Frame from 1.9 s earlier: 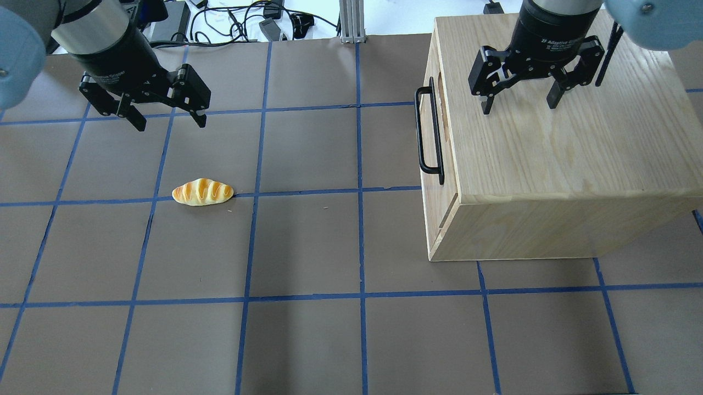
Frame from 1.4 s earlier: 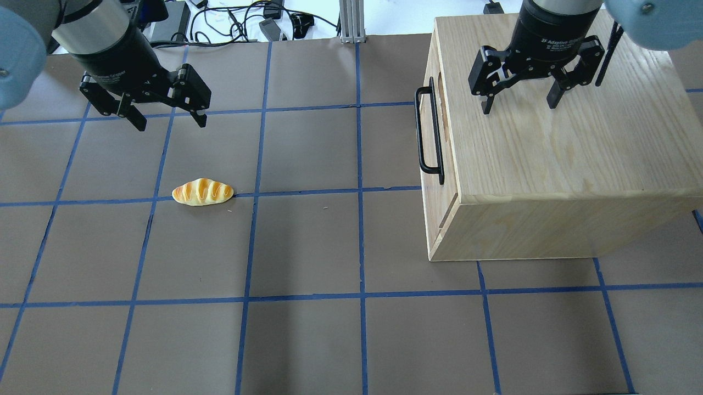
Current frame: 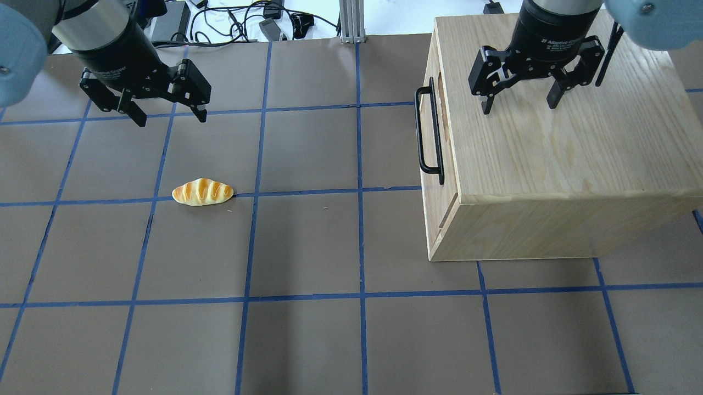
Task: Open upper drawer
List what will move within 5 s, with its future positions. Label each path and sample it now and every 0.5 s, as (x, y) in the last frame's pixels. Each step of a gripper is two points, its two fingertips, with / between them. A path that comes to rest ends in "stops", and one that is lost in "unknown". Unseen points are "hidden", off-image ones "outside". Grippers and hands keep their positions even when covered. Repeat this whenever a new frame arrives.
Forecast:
robot's left gripper: (147, 122)/(203, 118) (170, 111)/(222, 104) (208, 98)/(258, 90) (262, 97)/(310, 85) (316, 108)/(364, 96) (353, 120)/(400, 108) (367, 129)/(415, 118) (373, 132)/(420, 121) (374, 134)/(420, 124) (370, 130)/(416, 121) (362, 126)/(409, 119)

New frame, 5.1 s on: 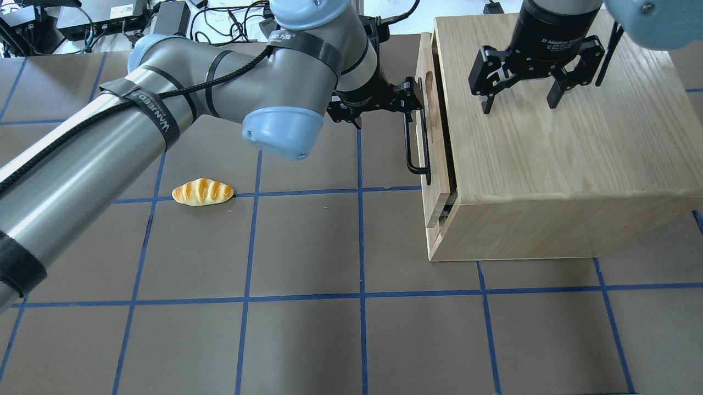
wooden drawer with black handle: (527, 127) (523, 128) (517, 128) (507, 129) (497, 129) (491, 129) (483, 129) (477, 129) (472, 129) (466, 130) (459, 131)
robot's left gripper: (362, 124)/(408, 118) (357, 123)/(404, 118) (350, 119)/(397, 113) (342, 114)/(388, 109) (330, 110)/(376, 106) (325, 108)/(371, 105) (317, 107)/(362, 104) (311, 106)/(356, 104) (308, 107)/(353, 106) (302, 107)/(347, 106) (294, 105)/(339, 106)

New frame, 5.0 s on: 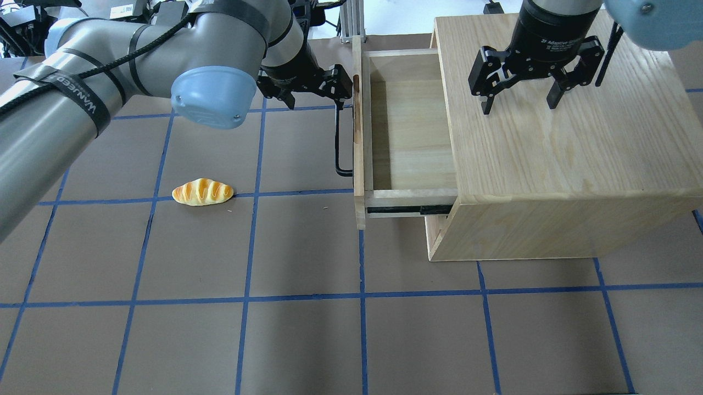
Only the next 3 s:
robot's left gripper: (295, 105)/(339, 106) (290, 104)/(335, 106) (287, 103)/(333, 106) (268, 99)/(314, 103) (210, 87)/(260, 87) (144, 102)/(200, 101) (142, 116)/(198, 115)

